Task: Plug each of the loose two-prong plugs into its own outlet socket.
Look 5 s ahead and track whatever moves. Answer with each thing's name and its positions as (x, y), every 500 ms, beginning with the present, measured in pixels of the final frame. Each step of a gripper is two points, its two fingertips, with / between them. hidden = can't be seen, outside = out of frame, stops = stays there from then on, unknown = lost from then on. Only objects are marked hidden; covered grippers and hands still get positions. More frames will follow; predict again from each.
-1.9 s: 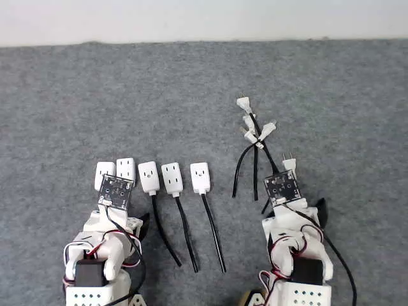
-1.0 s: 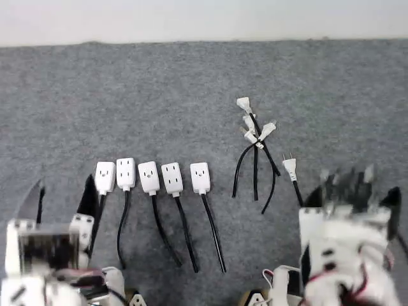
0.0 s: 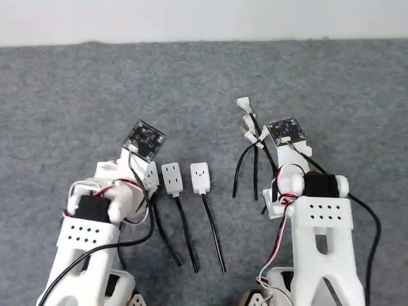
white plug with short curved black cord: (252, 155) (252, 155) (252, 155) (252, 154) (252, 153) hidden hidden hidden hidden (228, 137) (228, 137)
white plug with bent black cord: (263, 167) (263, 167) (263, 167) (263, 166) (263, 165) (258, 166) (249, 166) (242, 167) stops
left gripper: (126, 180)/(159, 189) (130, 185)/(163, 194) (130, 186)/(162, 194) (126, 183)/(158, 191) (123, 181)/(155, 188) (125, 179)/(157, 186) (131, 176)/(163, 185) (137, 172)/(170, 182) (146, 161)/(179, 175) (155, 145)/(190, 161) (157, 144)/(193, 160)
right gripper: (280, 182)/(316, 175) (278, 185)/(309, 179) (279, 182)/(304, 177) (281, 174)/(301, 171) (283, 166)/(297, 164) (269, 160)/(280, 158) (244, 156)/(253, 152) (223, 152)/(232, 147) (218, 152)/(227, 147) (208, 152)/(216, 146) (206, 152)/(214, 146)

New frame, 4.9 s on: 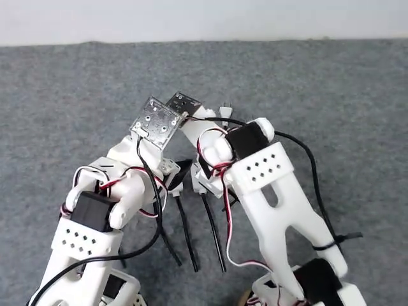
left gripper: (157, 144)/(193, 160) (157, 143)/(193, 158) (157, 143)/(193, 157) (156, 145)/(192, 160) (155, 150)/(191, 164) (155, 156)/(190, 170) (156, 162)/(191, 176) (161, 169)/(195, 184) (156, 161)/(190, 175) (138, 149)/(172, 158) (133, 142)/(166, 150)
right gripper: (207, 152)/(215, 146) (202, 153)/(210, 146) (199, 153)/(207, 147) (198, 150)/(206, 144) (197, 147)/(205, 140) (195, 146)/(202, 139) stops

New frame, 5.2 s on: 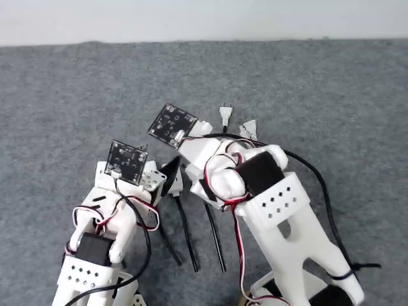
white plug with long straight black cord: hidden hidden hidden hidden hidden hidden hidden hidden (211, 215) (206, 246) (205, 253)
white plug with curved black cord: hidden hidden hidden hidden (208, 152) (203, 142) (199, 139) hidden hidden hidden (215, 159)
left gripper: (147, 145)/(180, 156) (159, 159)/(193, 173) (152, 156)/(186, 168) (135, 149)/(169, 156) (118, 142)/(152, 143) (112, 139)/(145, 140) stops
right gripper: (194, 145)/(201, 138) (187, 148)/(194, 140) (187, 149)/(194, 141) (188, 139)/(194, 130) (190, 129)/(194, 120) (186, 122)/(188, 113) (182, 119)/(185, 110) (179, 110)/(182, 101) (207, 108)/(212, 99) (211, 120)/(216, 111) (205, 151)/(207, 142)

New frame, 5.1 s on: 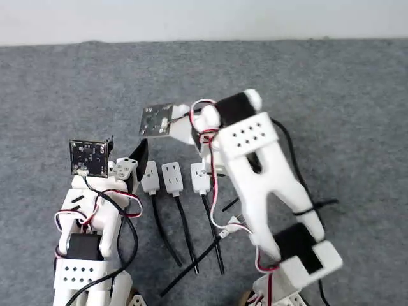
left gripper: (113, 136)/(147, 138) (105, 135)/(140, 135) (98, 133)/(132, 132) (98, 133)/(132, 132) (98, 133)/(132, 132) (98, 133)/(132, 132) (98, 134)/(133, 133) (98, 133)/(132, 133) (98, 134)/(131, 134) stops
right gripper: (204, 158)/(205, 149) (199, 171)/(199, 161) (195, 173)/(195, 163) (198, 174)/(198, 164) (203, 175)/(202, 165) (200, 175)/(200, 166) (198, 175)/(197, 165) (198, 176)/(197, 166) (199, 177)/(198, 167) stops

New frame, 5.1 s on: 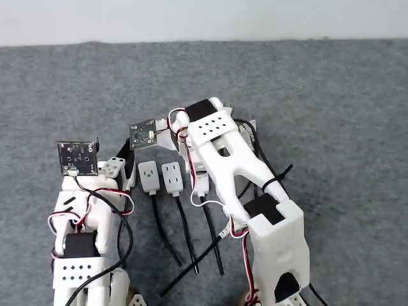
white plug with long straight black cord: (205, 253) (205, 253) (205, 253) (205, 253) (205, 253) (205, 253) (205, 253) (204, 251) (204, 251) (216, 252) (224, 258)
white plug with curved black cord: (215, 164) (215, 165) (215, 166) (215, 166) (217, 171) (220, 176) (215, 183) (211, 188) (219, 185) hidden hidden
white three-hole socket with black cord: (206, 211) (206, 211) (206, 211) (206, 211) (204, 210) (204, 210) (204, 212) (205, 212) (215, 212) (226, 188) hidden
right gripper: (201, 178)/(200, 168) (201, 178)/(200, 169) (201, 178)/(200, 169) (201, 178)/(200, 169) (197, 181)/(203, 164) (192, 181)/(210, 168) (189, 187)/(210, 174) (185, 188)/(206, 175) (189, 186)/(206, 176) (211, 151)/(228, 142) (302, 100)/(320, 94)

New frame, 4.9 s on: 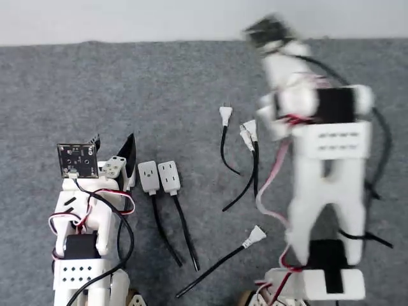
white plug with curved black cord: hidden hidden hidden (370, 128) hidden (305, 101) stops
white three-hole socket with black cord: hidden hidden hidden (374, 116) (360, 112) (347, 107) stops
right gripper: (284, 102)/(302, 95) (377, 91)/(395, 91) (370, 86)/(388, 87) (363, 89)/(388, 90) (360, 96)/(400, 98) (349, 83)/(395, 80) (284, 121)/(316, 108) (262, 164)/(294, 145) (258, 188)/(288, 175) (247, 218)/(277, 209) (248, 229)/(275, 224)

